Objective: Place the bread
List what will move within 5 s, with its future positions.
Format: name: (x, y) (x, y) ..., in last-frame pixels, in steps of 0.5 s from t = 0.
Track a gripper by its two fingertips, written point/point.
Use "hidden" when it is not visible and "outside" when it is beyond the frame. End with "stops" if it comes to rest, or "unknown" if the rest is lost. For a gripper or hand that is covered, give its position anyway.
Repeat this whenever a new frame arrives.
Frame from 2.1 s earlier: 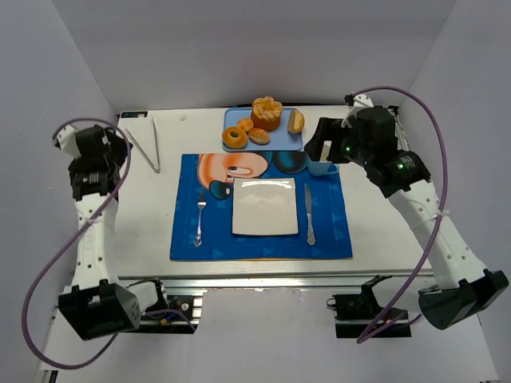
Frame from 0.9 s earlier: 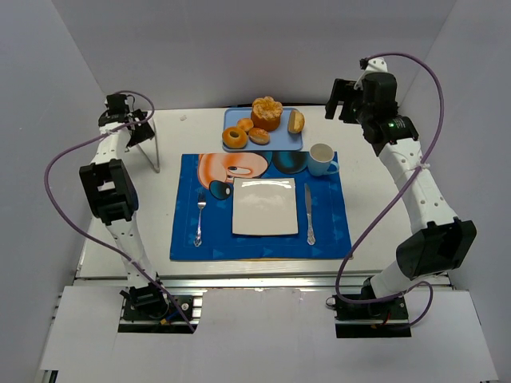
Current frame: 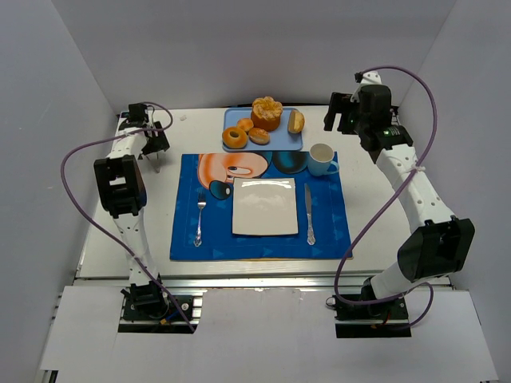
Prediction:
metal tongs: (147, 144) (148, 144) (152, 144) (160, 128) (188, 107) (212, 131) (219, 137) (219, 139) (213, 133) (219, 134) (246, 198)
golden bagel: (235, 137) (235, 137) (235, 137) (235, 137) (235, 137) (235, 137) (235, 137) (234, 135) (231, 130) (246, 122) (275, 195)
robot's left gripper: (143, 158)/(163, 150) (143, 154)/(164, 148) (146, 152)/(160, 148) (141, 144)/(152, 139) (202, 121)/(213, 117) (206, 140)/(217, 135) (211, 144)/(222, 139) (216, 148)/(220, 146) (213, 144)/(218, 142) (215, 138)/(220, 136) (243, 215)/(249, 215)
robot's right gripper: (326, 119)/(352, 120) (325, 122)/(351, 124) (324, 125)/(349, 126) (322, 128)/(348, 130) (323, 132)/(347, 135) (324, 131)/(349, 134) (324, 132)/(348, 135) (324, 133)/(348, 136) (323, 133)/(348, 136) (330, 134)/(355, 138) (332, 143)/(356, 147)

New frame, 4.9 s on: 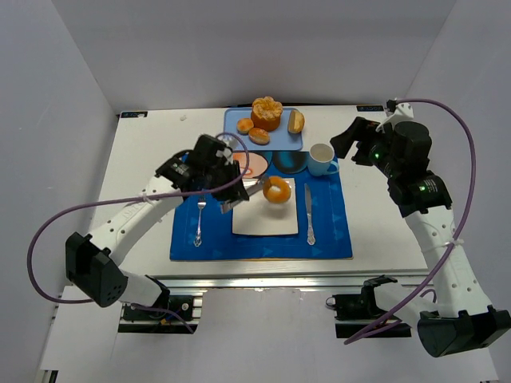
metal tongs: (246, 193) (245, 210) (247, 197) (242, 155) (250, 136) (256, 136) (251, 139) (247, 144) (247, 143) (249, 134) (249, 137)
golden bagel: (276, 190) (271, 208) stops
robot's left gripper: (243, 198)/(248, 198) (242, 216)/(248, 215) (238, 203)/(250, 202) (237, 165)/(247, 160) (249, 150)/(259, 142) (250, 146)/(260, 136) (246, 147)/(255, 136) (247, 153)/(253, 146) (247, 151)/(253, 143) (245, 145)/(253, 135) (245, 147)/(253, 138)
robot's right gripper: (332, 139)/(357, 143) (331, 145)/(356, 150) (330, 146)/(355, 151) (325, 144)/(348, 149) (322, 137)/(345, 143) (322, 136)/(345, 142) stops

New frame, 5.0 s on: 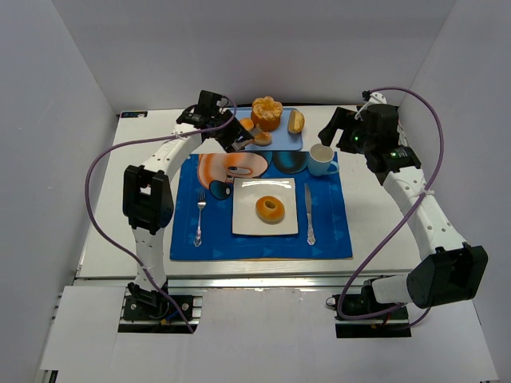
metal tongs: (249, 137) (250, 140) (250, 140) (250, 140) (235, 140) (219, 196) (228, 197) (227, 190) (207, 170) (173, 145) (157, 144)
oval sesame bread roll: (260, 137) (260, 137) (260, 137) (260, 136) (249, 128) (237, 186) (243, 193) (246, 196) stops
robot's left gripper: (245, 147)/(253, 138) (244, 151)/(253, 140) (246, 150)/(254, 140) (248, 149)/(253, 143) (233, 144)/(239, 139) (218, 203)/(224, 197) (225, 210)/(234, 203) (219, 198)/(230, 189) (200, 174)/(210, 167) (158, 142)/(166, 137) (145, 157)/(160, 148)
robot's right gripper: (320, 134)/(344, 139) (320, 134)/(344, 139) (320, 134)/(343, 139) (320, 134)/(343, 139) (324, 132)/(348, 137) (326, 142)/(350, 146) (326, 145)/(350, 149) (326, 145)/(350, 150) (324, 147)/(347, 151) (318, 137)/(341, 142) (317, 137)/(340, 142)

